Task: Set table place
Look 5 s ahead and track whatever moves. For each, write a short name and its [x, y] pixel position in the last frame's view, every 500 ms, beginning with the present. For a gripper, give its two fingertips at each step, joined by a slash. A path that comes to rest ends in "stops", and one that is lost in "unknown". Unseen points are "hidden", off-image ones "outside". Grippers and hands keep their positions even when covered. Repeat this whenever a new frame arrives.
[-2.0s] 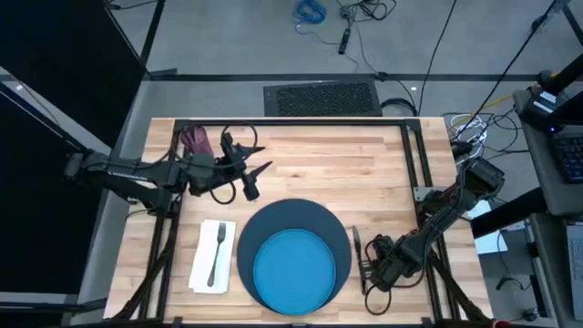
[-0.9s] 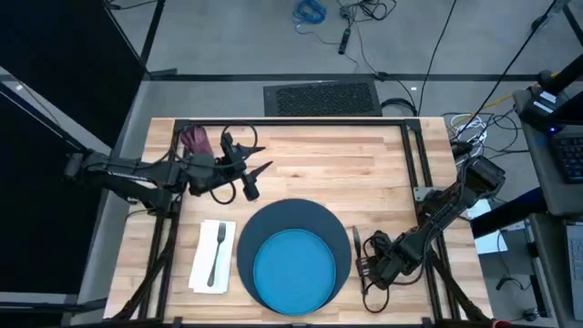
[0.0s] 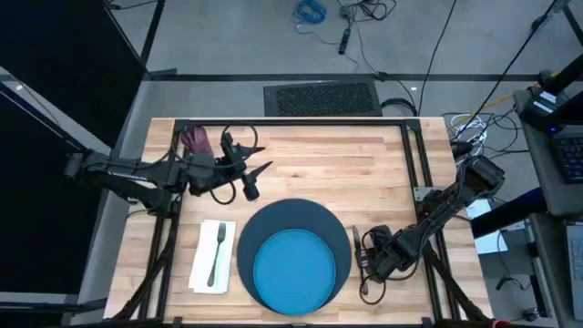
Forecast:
right gripper: [362, 254]/[363, 261] [364, 252]/[366, 260] [364, 254]/[366, 262] [363, 257]/[365, 264] [362, 257]/[364, 265] [362, 257]/[363, 264] [362, 256]/[364, 263] [362, 255]/[364, 263] [362, 256]/[363, 263] [358, 256]/[361, 264] [343, 256]/[347, 265]

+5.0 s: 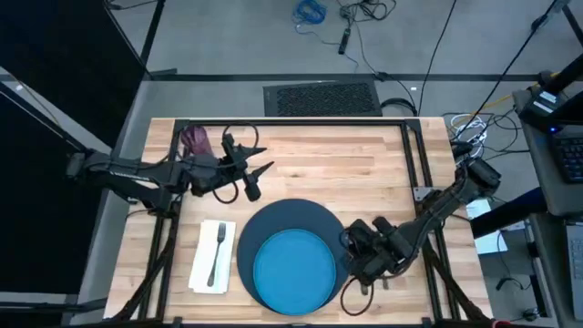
purple cup: [197, 143] [197, 143] [197, 143] [197, 143] [197, 143] [197, 143] [197, 143] [222, 147] [248, 150] [269, 155] [270, 167]
left gripper: [268, 149]/[274, 161] [241, 140]/[245, 154] [214, 132]/[216, 148] [192, 126]/[192, 142] [196, 125]/[190, 142] [199, 126]/[191, 144] [200, 135]/[197, 143] [224, 139]/[220, 146] [247, 143]/[244, 148] [266, 149]/[263, 152] [271, 158]/[267, 161]
right gripper: [343, 256]/[347, 265] [324, 211]/[326, 219] [305, 167]/[305, 173] [290, 132]/[288, 138] [289, 138]/[287, 143] [291, 143]/[289, 149] [291, 144]/[289, 149] [299, 141]/[298, 146] [308, 137]/[306, 143] [316, 135]/[314, 140] [321, 134]/[319, 140]

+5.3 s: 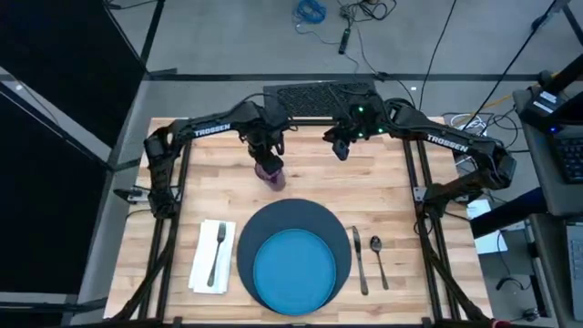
purple cup: [271, 174] [273, 172] [275, 171] [277, 169] [277, 169] [277, 169] [281, 173] [294, 167] [331, 164] [362, 173] [360, 186]
left gripper: [273, 164]/[270, 167] [275, 156]/[268, 160] [277, 147]/[267, 153] [266, 134]/[256, 142] [244, 125]/[235, 135] [238, 131]/[227, 139] [238, 129]/[227, 137] [239, 128]/[228, 137] [230, 130]/[226, 137] [234, 141]/[237, 148] [256, 157]/[258, 164]
right gripper: [324, 133]/[322, 139] [321, 134]/[319, 140] [317, 134]/[315, 140] [309, 138]/[306, 144] [294, 146]/[291, 151] [287, 151]/[283, 157] [288, 159]/[284, 165] [298, 156]/[295, 160] [334, 153]/[332, 156] [365, 160]/[363, 164] [364, 173]/[361, 176]

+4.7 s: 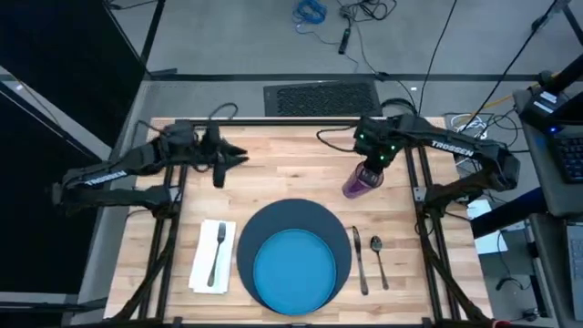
purple cup: [363, 179] [359, 190] [357, 191] [359, 195] stops
left gripper: [247, 151]/[250, 159] [262, 160]/[264, 168] [271, 164]/[272, 172] [270, 165]/[271, 172] [270, 165]/[271, 172] [270, 166]/[271, 173] [269, 160]/[271, 167] [254, 148]/[257, 155] [235, 140]/[239, 147] [232, 143]/[235, 149] [228, 146]/[232, 151]
right gripper: [366, 167]/[363, 170] [363, 177]/[360, 180] [361, 179]/[358, 182] [358, 182]/[355, 185] [356, 182]/[352, 186] [356, 177]/[351, 183] [365, 169]/[360, 177] [371, 175]/[373, 187] [376, 196]/[383, 208] [371, 205]/[378, 217] [366, 215]/[373, 226]

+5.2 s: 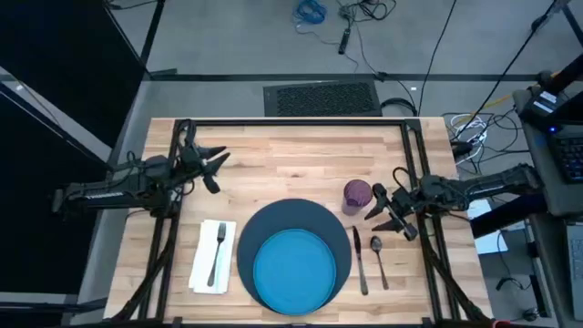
purple cup: [357, 197] [357, 197] [356, 198] [355, 197] [351, 187] [348, 181] stops
left gripper: [227, 147]/[230, 152] [227, 147]/[230, 152] [227, 147]/[230, 152] [227, 147]/[230, 152] [227, 147]/[230, 152] [227, 147]/[231, 153] [225, 146]/[229, 153] [222, 145]/[225, 151] [220, 143]/[223, 149] [225, 153]/[228, 160] [230, 163]/[232, 169]
right gripper: [364, 219]/[372, 230] [363, 221]/[370, 231] [363, 223]/[369, 232] [359, 210]/[363, 221] [356, 198]/[360, 209] [358, 186]/[360, 196] [365, 178]/[366, 190] [367, 177]/[367, 188] [364, 179]/[364, 189] [363, 185]/[363, 196] [362, 190]/[363, 201]

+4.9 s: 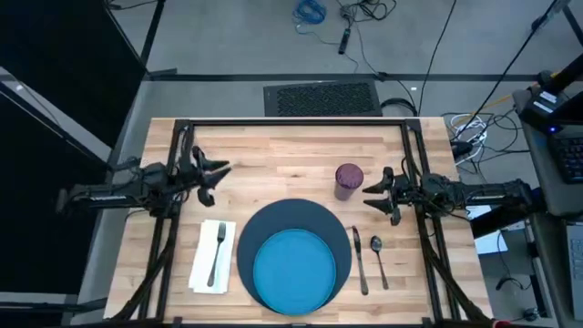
left gripper: [230, 161]/[231, 168] [231, 169]/[233, 175] [233, 175]/[234, 182] [229, 181]/[229, 189] [229, 184]/[229, 192] stops
right gripper: [362, 190]/[363, 201] [362, 190]/[363, 201] [362, 191]/[363, 202] [362, 191]/[363, 202] [362, 191]/[363, 202] [362, 191]/[363, 202] [362, 190]/[363, 202] [362, 189]/[363, 201] [368, 186]/[369, 199] [368, 184]/[369, 197] [369, 180]/[370, 192]

